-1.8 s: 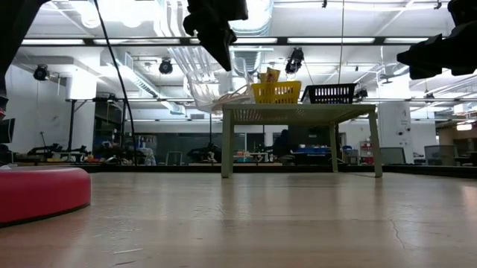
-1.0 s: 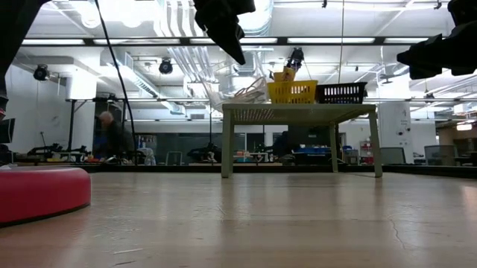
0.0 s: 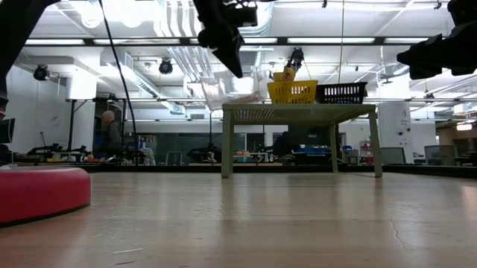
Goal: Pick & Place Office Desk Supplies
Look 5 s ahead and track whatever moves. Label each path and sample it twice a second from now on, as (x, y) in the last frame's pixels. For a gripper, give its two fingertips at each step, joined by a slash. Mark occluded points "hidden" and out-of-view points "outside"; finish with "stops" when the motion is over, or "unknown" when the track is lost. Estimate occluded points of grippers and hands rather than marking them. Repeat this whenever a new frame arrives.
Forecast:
robot's left gripper: (239, 77)/(239, 77) (247, 72)/(247, 72) (247, 70)/(247, 70) (248, 75)/(248, 75) (250, 69)/(249, 69) (251, 69)/(251, 68) (252, 69)/(251, 67) (249, 59)/(248, 56) (230, 39)/(230, 35) (200, 66)/(203, 66) (194, 81)/(196, 80)

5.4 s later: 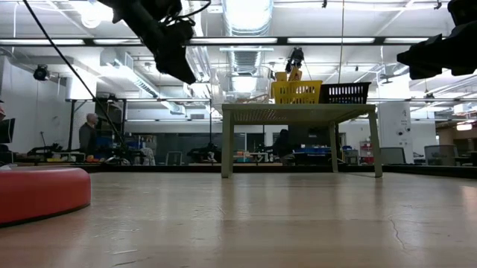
clear plastic bin: (241, 86) (241, 86) (241, 86) (250, 85) stops
yellow plastic basket: (296, 92) (296, 92) (296, 92) (304, 92) stops
robot's left gripper: (192, 84)/(194, 82) (198, 94)/(201, 93) (211, 106)/(214, 104) (217, 102)/(221, 98) (205, 107)/(209, 105) (190, 80)/(193, 76) (210, 29)/(210, 28) (195, 47)/(195, 47) (149, 38)/(149, 38) (130, 46)/(130, 46) (123, 58)/(123, 58)

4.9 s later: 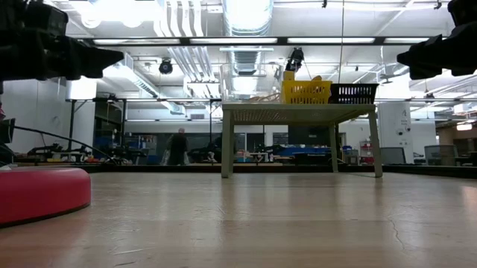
robot's left gripper: (122, 56)/(122, 56) (124, 70)/(123, 70) stops

